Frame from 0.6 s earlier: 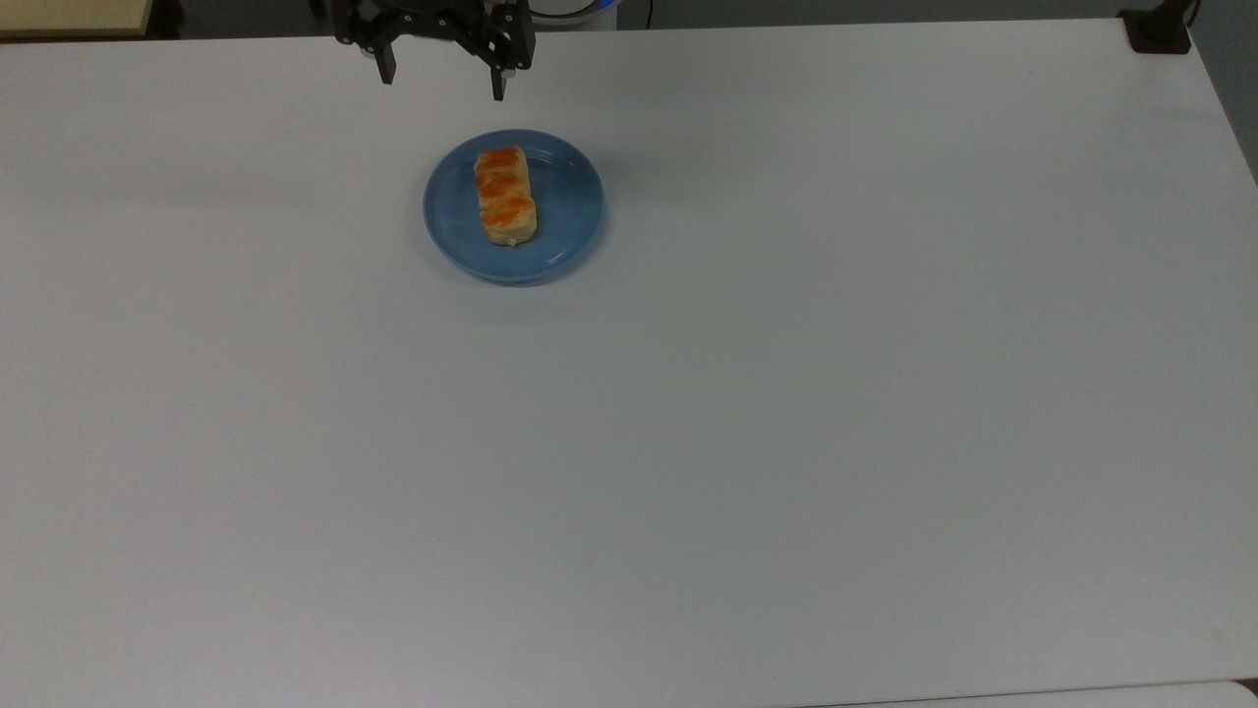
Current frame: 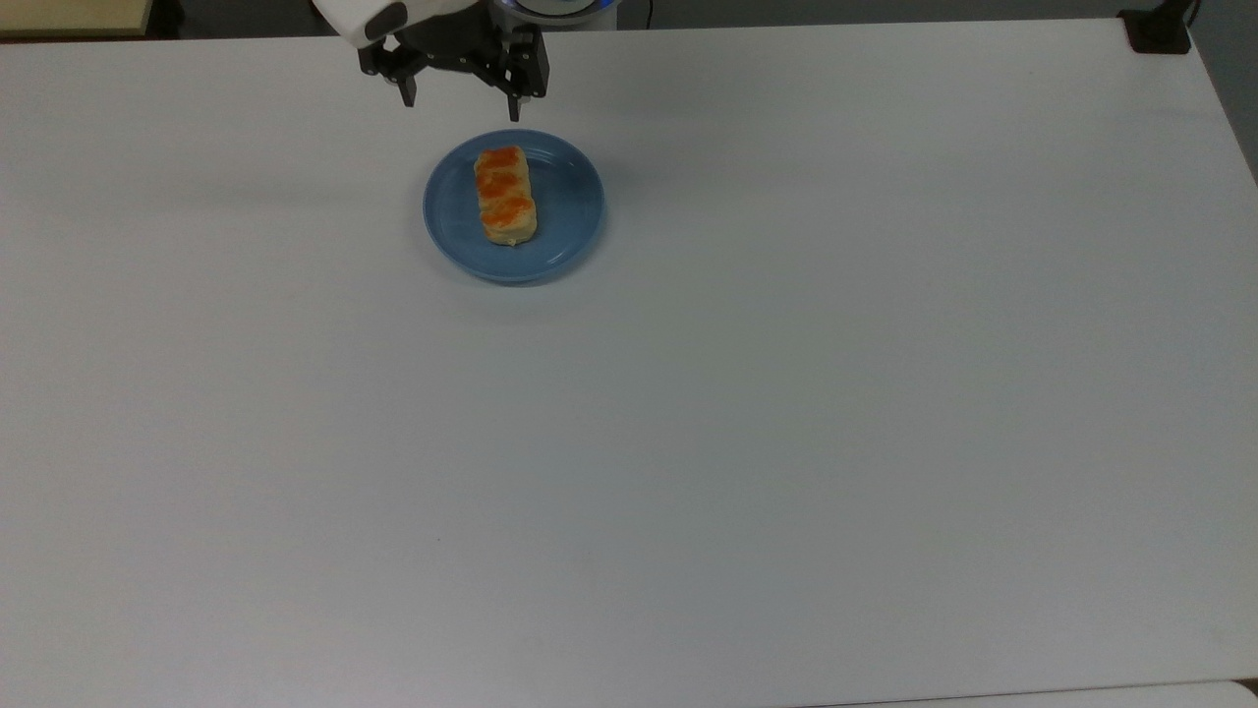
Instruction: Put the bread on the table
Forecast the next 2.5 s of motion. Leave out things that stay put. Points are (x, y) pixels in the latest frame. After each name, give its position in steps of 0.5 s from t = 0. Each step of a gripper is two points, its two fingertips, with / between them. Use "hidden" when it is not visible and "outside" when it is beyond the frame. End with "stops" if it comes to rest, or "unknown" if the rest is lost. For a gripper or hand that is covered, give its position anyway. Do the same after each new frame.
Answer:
toasted bread roll: (505, 195) (505, 195) (504, 199) (585, 208) (767, 296) (803, 328)
black two-finger gripper: (409, 106)/(515, 120) (452, 161)/(543, 167) (467, 192)/(535, 194) (555, 206)/(613, 207) (732, 300)/(798, 294) (766, 330)/(854, 327)

